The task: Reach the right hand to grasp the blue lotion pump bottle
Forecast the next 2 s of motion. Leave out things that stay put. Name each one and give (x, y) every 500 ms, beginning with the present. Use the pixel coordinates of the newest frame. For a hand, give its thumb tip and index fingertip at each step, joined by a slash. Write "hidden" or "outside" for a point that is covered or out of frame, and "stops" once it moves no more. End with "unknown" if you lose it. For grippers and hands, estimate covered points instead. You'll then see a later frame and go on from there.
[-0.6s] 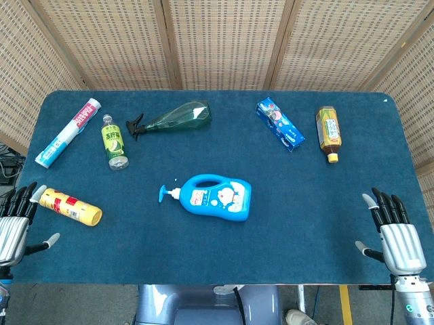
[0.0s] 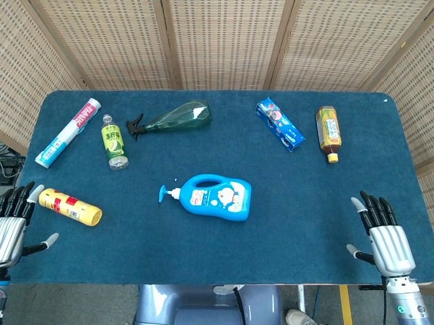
right robot hand: (348, 246)/(352, 198) (340, 243)/(344, 196) (301, 219)/(293, 185) (256, 227)/(243, 202) (237, 232)/(222, 209)

